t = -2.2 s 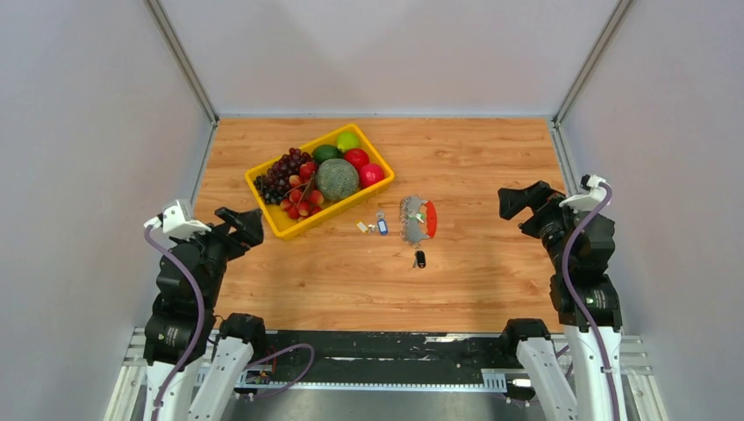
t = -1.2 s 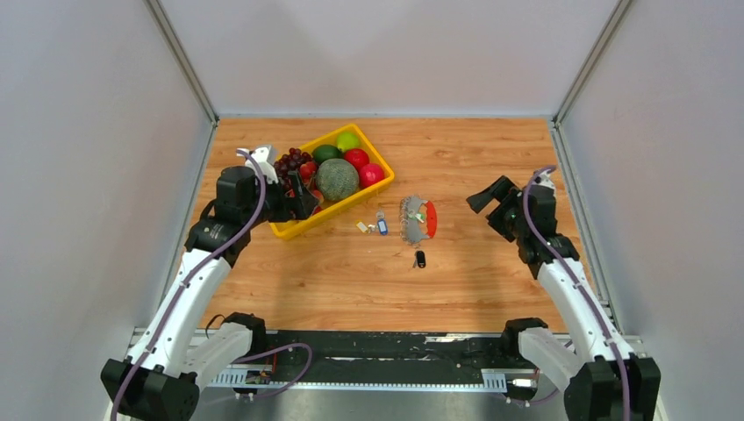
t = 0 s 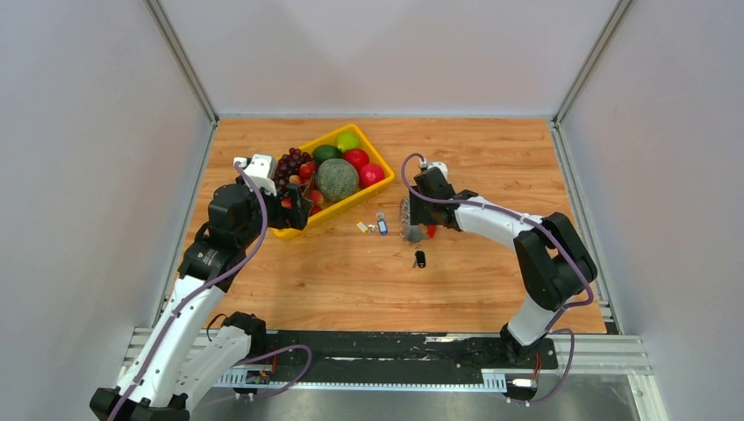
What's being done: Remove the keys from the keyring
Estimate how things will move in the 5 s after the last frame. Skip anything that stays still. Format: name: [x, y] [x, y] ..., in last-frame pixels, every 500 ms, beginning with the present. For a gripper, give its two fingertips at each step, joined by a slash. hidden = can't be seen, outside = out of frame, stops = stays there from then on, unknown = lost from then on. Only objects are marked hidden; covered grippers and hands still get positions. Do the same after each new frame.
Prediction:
metal keyring plate with red handle: [417, 220] [417, 220] [418, 220] [416, 219] [402, 217] [397, 221] [393, 226] [391, 226] [383, 223] [382, 223] [388, 230]
key with green tag: hidden [416, 216] [417, 217] [415, 217] [400, 214] [394, 215] [391, 221] [389, 226] [387, 229] [376, 240] [372, 243]
key with black tag: [420, 258] [420, 258] [420, 258] [417, 256] [410, 250] hidden [387, 262] [376, 254] [370, 254] [360, 250] hidden
robot's left gripper: [279, 196]/[311, 202] [280, 197]/[312, 203] [276, 197]/[309, 202] [274, 199]/[307, 203] [313, 208]/[342, 212] [361, 221]/[388, 232] [351, 209]/[378, 231] [360, 216]/[383, 240] [375, 232]/[375, 232] [361, 228]/[361, 228] [363, 233]/[363, 233]
robot's right gripper: [415, 218]/[434, 217] [396, 209]/[413, 205] [408, 215]/[423, 210] [408, 213]/[409, 213] [399, 201]/[399, 201] [398, 202]/[398, 202] [397, 211]/[397, 211] [396, 215]/[396, 215] [393, 219]/[398, 218] [394, 225]/[409, 213] [404, 266]/[412, 228]

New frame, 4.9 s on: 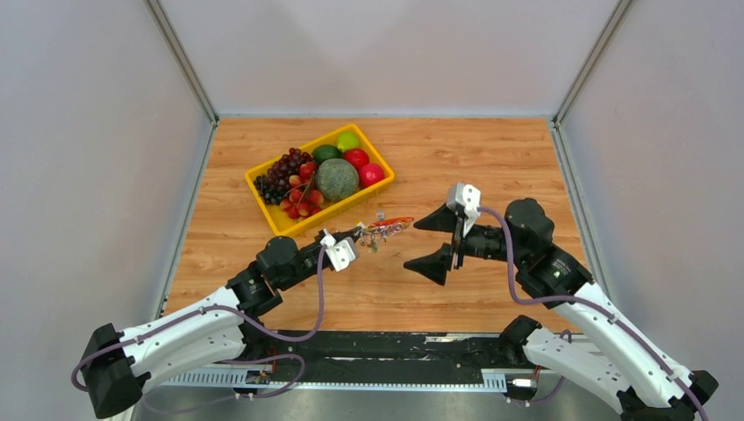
metal keyring plate with red handle: [387, 228] [393, 242] [383, 244] [373, 222] [360, 204] [347, 189] [346, 195] [346, 199] stops
key with green tag: [372, 242] [374, 250] [377, 257] [368, 232] [355, 218] [341, 210] [339, 217] [339, 222] stops
key with black tag: hidden [363, 255] [366, 263] hidden hidden [310, 188] hidden hidden hidden hidden hidden
robot's left gripper: [362, 231]/[362, 231] [368, 241]/[368, 241] [366, 234]/[373, 249] [348, 212]/[369, 231] [334, 217]/[356, 235] [324, 222]/[347, 243] [335, 221]/[350, 235] [341, 217]/[354, 232] [340, 215]/[353, 229] [338, 215]/[349, 227] [331, 220]/[342, 233]
robot's right gripper: [404, 261]/[413, 225] [394, 249]/[398, 229] [391, 246]/[391, 245] [382, 214]/[382, 213] [354, 197]/[354, 195] [349, 200]/[349, 199] [349, 209]/[349, 208] [350, 214]/[350, 212] stops

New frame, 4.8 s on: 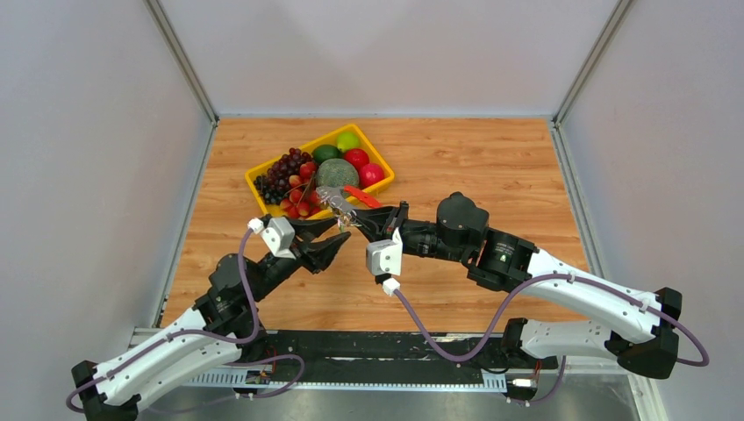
metal keyring plate with red handle: [345, 201] [345, 201] [345, 201] [344, 202] [343, 202] [343, 202] [343, 202] [343, 202] [348, 202] [357, 220] [359, 237]
robot's left gripper: [339, 218]/[350, 231] [321, 218]/[333, 229] [340, 214]/[352, 226] [343, 212]/[353, 223] [348, 217]/[351, 221] [345, 218]/[351, 225] [347, 222]/[354, 229] [348, 223]/[354, 230] [350, 227]/[350, 227] [346, 232]/[346, 232] [335, 236]/[335, 236]
robot's right gripper: [351, 217]/[351, 216] [351, 217]/[351, 216] [351, 217]/[351, 216] [350, 219]/[350, 218] [349, 219]/[349, 218] [349, 219]/[349, 218] [349, 219]/[349, 217] [349, 219]/[349, 217] [350, 217]/[350, 216] [363, 228]/[363, 227] [369, 267]/[373, 244]

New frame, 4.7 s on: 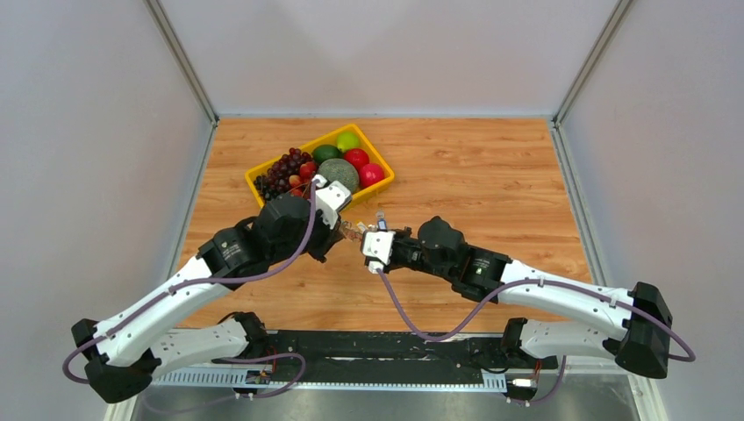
metal keyring plate with red handle: [360, 234] [359, 240] [357, 246] [352, 251] [348, 257] [348, 259] [345, 262] [341, 264] [344, 261] [337, 269] [345, 267]
key with black tag: hidden hidden [328, 258] hidden [329, 290] [320, 272] [322, 278] [322, 283] hidden [365, 263] [345, 259]
robot's left gripper: [342, 235]/[342, 235] [334, 238]/[334, 238] [337, 241]/[337, 241] [336, 252]/[336, 252] [335, 258]/[335, 258] [333, 256]/[333, 256] [334, 257]/[334, 257] [330, 256]/[330, 256] [327, 248]/[327, 248] [332, 249]/[332, 249] [333, 248]/[333, 248]
robot's right gripper: [363, 241]/[365, 233] [374, 265]/[379, 242] [366, 254]/[367, 245] [361, 233]/[363, 224] [357, 229]/[358, 220] [362, 250]/[362, 241] [355, 224]/[356, 214] [347, 235]/[347, 227] [349, 252]/[348, 244] [346, 250]/[345, 242] [342, 247]/[342, 243]

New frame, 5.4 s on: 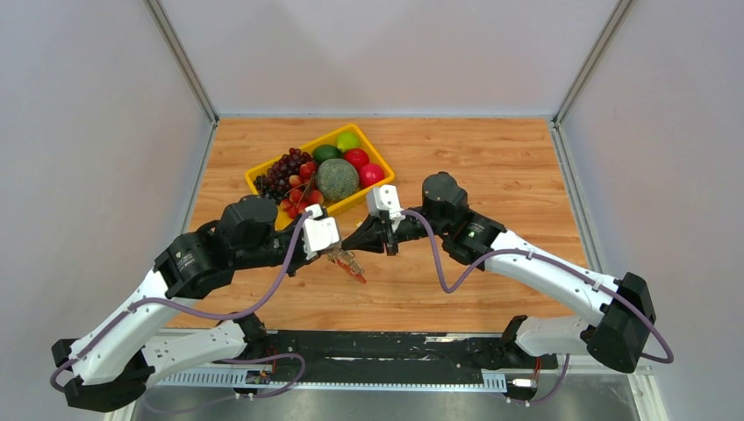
metal keyring plate with red handle: [346, 264] [350, 263] [344, 262] [332, 270] [336, 260] [350, 250] [353, 255] [355, 255] [358, 246] stops
key with black tag: hidden hidden hidden [351, 258] hidden [324, 258] [345, 280] [351, 287] [336, 269] [349, 284] [353, 287]
robot's left gripper: [332, 249]/[332, 249] [331, 251]/[331, 251] [329, 249]/[329, 249] [331, 248]/[331, 248] [331, 244]/[331, 244] [333, 243]/[333, 243] [342, 246]/[342, 246] [350, 252]/[350, 252] stops
robot's right gripper: [342, 245]/[342, 245] [346, 243]/[346, 243] [347, 247]/[347, 247] [340, 251]/[340, 251] [342, 254]/[341, 236] [371, 242]/[374, 220] [373, 260]/[374, 247] [361, 254]/[362, 244] [360, 253]/[360, 243] stops

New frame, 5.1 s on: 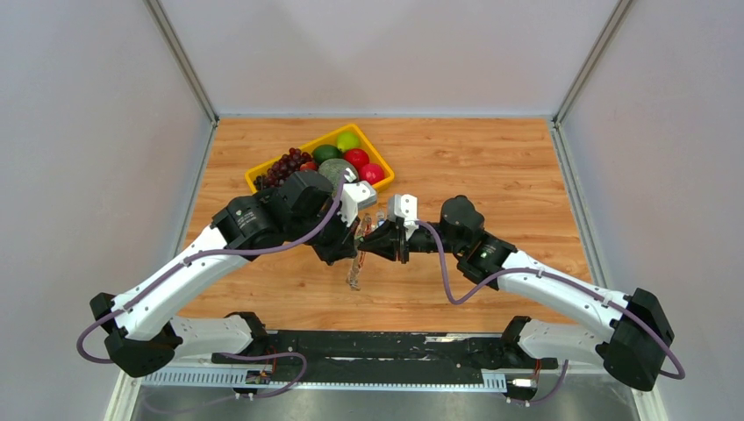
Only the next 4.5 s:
metal keyring plate with red handle: [360, 249] [365, 247] [368, 248] [370, 251] [395, 241] [414, 233] [413, 237] [411, 225] [411, 214] [407, 208]
key with green tag: [356, 241] [356, 238] [358, 236] [361, 237] hidden hidden [371, 222] stops
key with black tag: [353, 286] [355, 287] [358, 288] [367, 289] [391, 281] [396, 265] [388, 263] [392, 253] [392, 240] [393, 230]
robot's left gripper: [356, 254]/[356, 254] [350, 248]/[350, 248] [355, 251]/[355, 251] [361, 256]/[361, 256] [345, 239]/[345, 239] [366, 230]/[366, 230] [350, 210]/[374, 218] [331, 218]/[356, 229] [297, 223]/[327, 228] [266, 216]/[301, 212]
robot's right gripper: [357, 245]/[358, 242] [361, 243]/[361, 243] [367, 248]/[367, 248] [369, 248]/[369, 248] [394, 236]/[394, 236] [413, 229]/[413, 229] [413, 230]/[413, 230] [415, 209]/[415, 209] [418, 190]/[430, 189] [426, 166]/[456, 167]

